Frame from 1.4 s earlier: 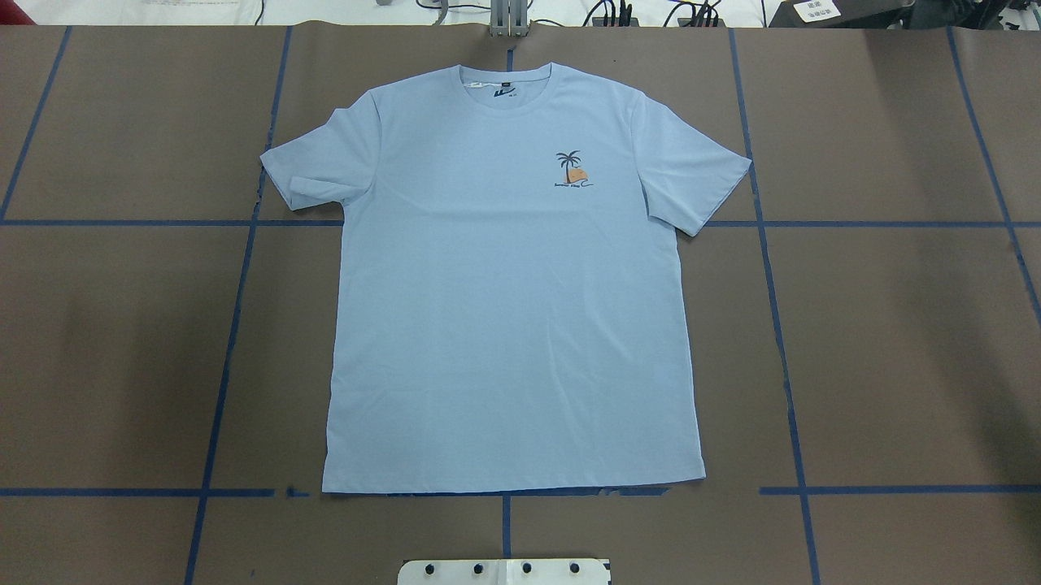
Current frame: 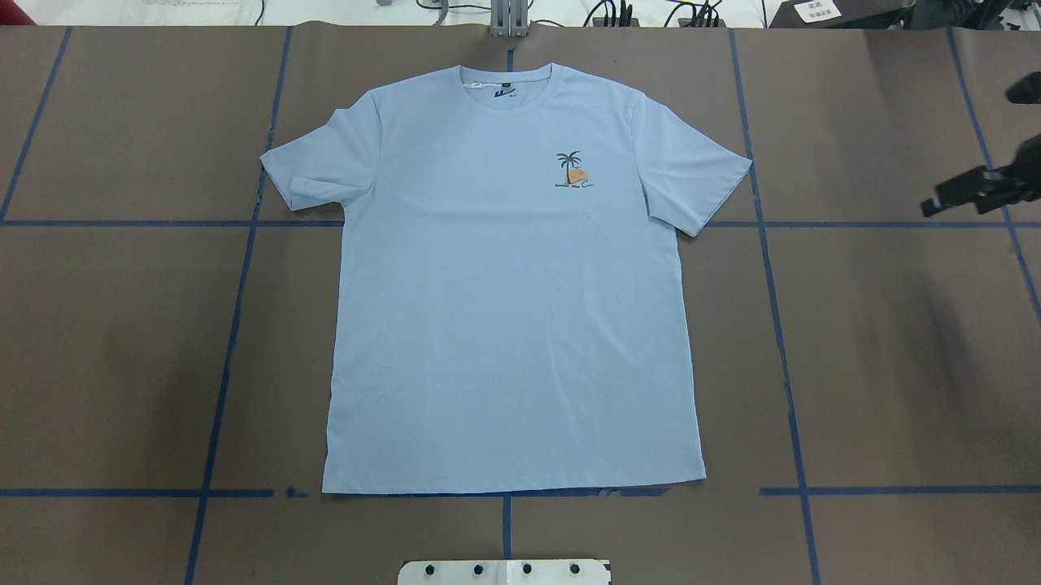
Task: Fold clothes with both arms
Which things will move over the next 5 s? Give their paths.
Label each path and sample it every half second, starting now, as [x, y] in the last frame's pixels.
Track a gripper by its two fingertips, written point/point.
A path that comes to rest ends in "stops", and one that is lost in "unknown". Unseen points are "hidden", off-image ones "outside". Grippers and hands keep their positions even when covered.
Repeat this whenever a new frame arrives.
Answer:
robot's left gripper: outside outside outside outside outside outside outside outside/[23, 181] [167, 163]/[216, 160] [225, 149]/[268, 145] [251, 164]/[284, 161]
robot's right gripper: [925, 211]/[975, 208] [764, 175]/[815, 188] [729, 166]/[775, 178] [718, 164]/[759, 173] [738, 160]/[739, 161] [660, 154]/[660, 154] [578, 148]/[580, 149] [536, 153]/[577, 168] [630, 203]/[684, 225] [658, 219]/[712, 240] [659, 224]/[714, 244]

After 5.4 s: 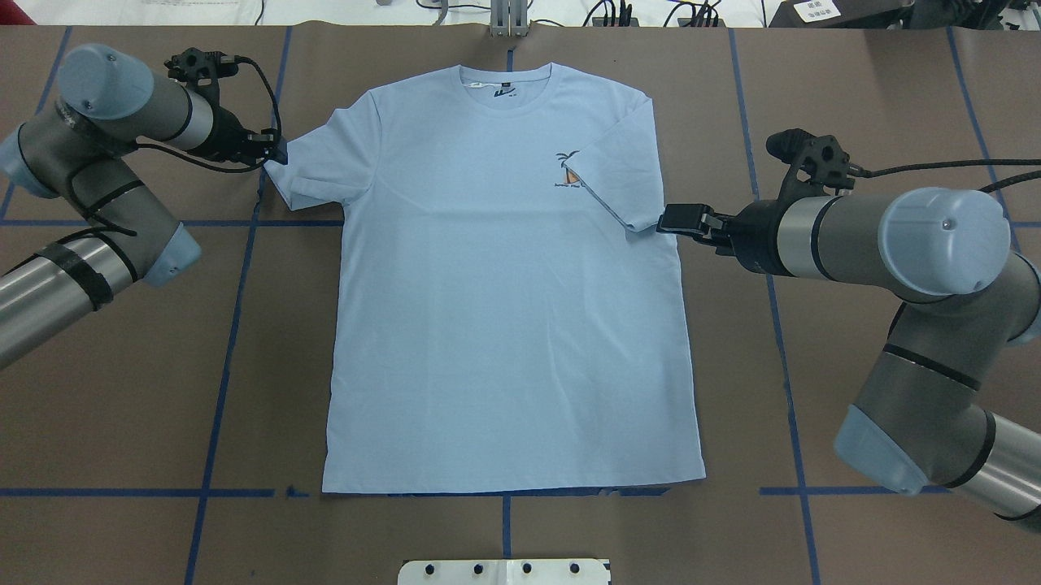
robot's left gripper: [257, 163]/[287, 161] [263, 164]/[279, 163] [275, 159]/[276, 159] [342, 154]/[342, 154] [417, 176]/[417, 176] [432, 165]/[434, 165] [423, 177]/[455, 161] [381, 226]/[415, 208] [364, 238]/[398, 219] stops
robot's right gripper: [660, 224]/[714, 244] [660, 225]/[715, 245] [660, 225]/[714, 245] [660, 224]/[715, 245] [661, 227]/[716, 247] [661, 228]/[715, 248] [643, 269]/[696, 294] [623, 408]/[680, 435] [664, 470]/[712, 497] [678, 474]/[720, 498] [687, 473]/[709, 485]

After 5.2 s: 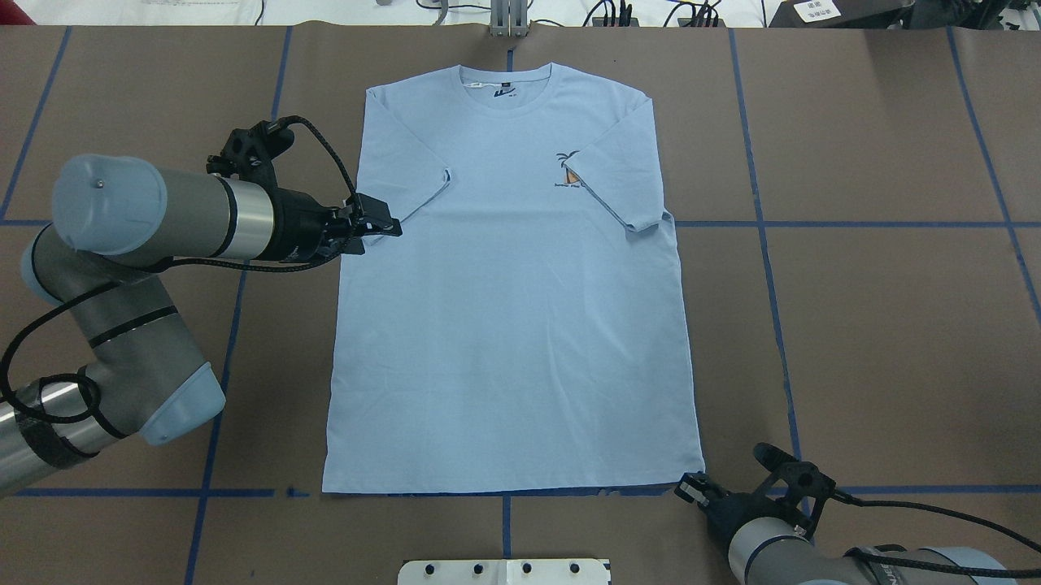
light blue T-shirt: [512, 288] [512, 288] [512, 288] [512, 288] [512, 288] [512, 288] [512, 288] [515, 290] [523, 324] [522, 307] [518, 252]
robot's left gripper: [364, 244]/[398, 227] [343, 303]/[378, 285] [307, 411]/[344, 392] [309, 458]/[344, 441] [315, 482]/[348, 467] [318, 485]/[345, 473] [336, 488]/[337, 488] [352, 497]/[352, 497] [359, 534]/[360, 533] [372, 399]/[373, 399] [362, 232]/[362, 232]
robot's right gripper: [695, 476]/[699, 478] [689, 464]/[689, 464] [688, 463]/[688, 463] [688, 464]/[688, 464] [690, 465]/[690, 465] [691, 465]/[691, 465] [691, 466]/[691, 466] [696, 483]/[696, 483] [720, 511]/[720, 511] [673, 370]/[673, 370] [655, 222]/[655, 222]

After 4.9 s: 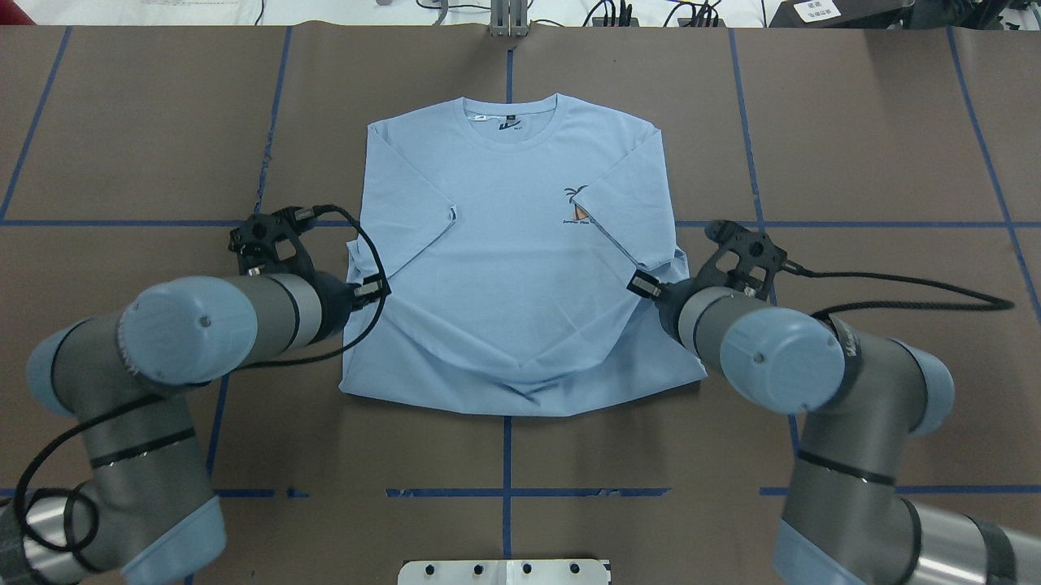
light blue T-shirt: [519, 258] [512, 218] [509, 203] [509, 202] [509, 201] [509, 201] [509, 201] [509, 201] [509, 201] [510, 207] [554, 274]
robot's left gripper: [366, 253]/[366, 253] [344, 162]/[344, 162] [343, 132]/[343, 132] [353, 132]/[353, 131] [354, 134]/[357, 134] [353, 121]/[363, 117] [340, 126]/[351, 121] [332, 130]/[343, 124] [331, 130]/[342, 125] [332, 132]/[344, 125] [342, 134]/[354, 126]
robot's right gripper: [653, 243]/[653, 243] [661, 151]/[661, 151] [655, 124]/[655, 124] [659, 119]/[659, 119] [659, 122]/[660, 122] [642, 134]/[663, 143] [668, 225]/[699, 243] [666, 257]/[698, 277] [666, 268]/[694, 284] [678, 291]/[679, 292] [698, 382]/[699, 382]

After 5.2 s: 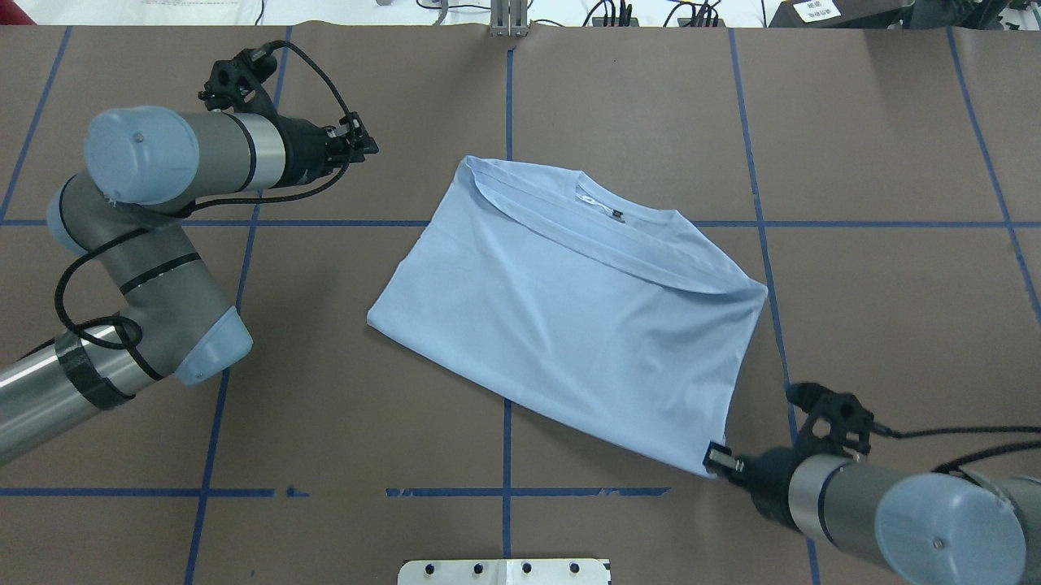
light blue T-shirt: [579, 310] [608, 398] [608, 398] [608, 398] [608, 398] [608, 398] [608, 398] [594, 389] [557, 355] [526, 308] [516, 281]
robot's left gripper: [359, 150]/[371, 142] [397, 210]/[411, 200] [410, 257]/[427, 245] [385, 307]/[403, 294] [389, 355]/[409, 342] [392, 368]/[412, 355] [393, 366]/[406, 358] [392, 332]/[392, 332] [377, 232]/[377, 232] [407, 138]/[408, 138] [421, 115]/[426, 112]
robot's right gripper: [709, 458]/[710, 458] [710, 581]/[721, 583] [693, 516]/[743, 532] [679, 444]/[736, 471] [670, 368]/[723, 402] [665, 359]/[718, 393] [665, 357]/[718, 391] [666, 357]/[718, 391] [666, 354]/[718, 389] [657, 347]/[708, 383] [620, 338]/[669, 374]

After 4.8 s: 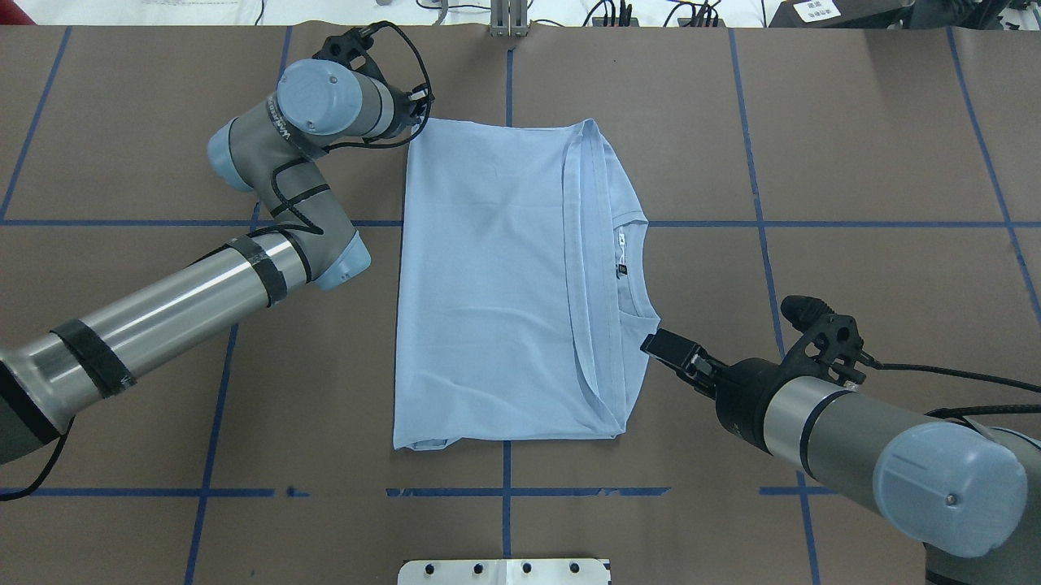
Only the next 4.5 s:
robot's left gripper: [415, 119]/[416, 119] [402, 141]/[416, 132] [388, 159]/[403, 149] [387, 161]/[403, 151] [383, 165]/[398, 155] [384, 167]/[400, 157] [386, 170]/[402, 159] [386, 170]/[402, 160] [387, 170]/[403, 159] [378, 176]/[394, 165]
robot's right gripper: [643, 343]/[693, 379] [595, 342]/[641, 374] [578, 382]/[619, 387] [578, 392]/[611, 387] [593, 386]/[593, 386] [609, 386]/[609, 386] [623, 393]/[623, 393] [623, 399]/[624, 399] [601, 400]/[630, 402] [587, 402]/[622, 422]

